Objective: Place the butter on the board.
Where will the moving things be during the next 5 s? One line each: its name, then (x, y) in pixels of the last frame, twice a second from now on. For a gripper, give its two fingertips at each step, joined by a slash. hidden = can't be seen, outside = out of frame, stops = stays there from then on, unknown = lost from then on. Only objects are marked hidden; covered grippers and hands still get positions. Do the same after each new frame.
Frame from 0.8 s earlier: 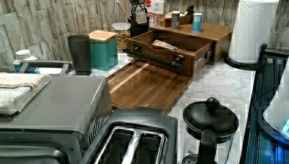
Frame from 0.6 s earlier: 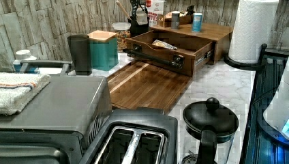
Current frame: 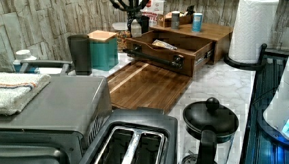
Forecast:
wrapped butter stick: (136, 28) (143, 50) (145, 65) (146, 79) (147, 93) (151, 98) stops
black robot gripper: (130, 28)/(141, 24) (138, 49)/(149, 47) (139, 63)/(150, 61) (140, 76)/(152, 75) (141, 90)/(154, 89) (143, 98)/(158, 96) (140, 99)/(163, 98) (140, 100)/(169, 98) (140, 99)/(168, 97) (139, 98)/(167, 96) (138, 98)/(166, 96)

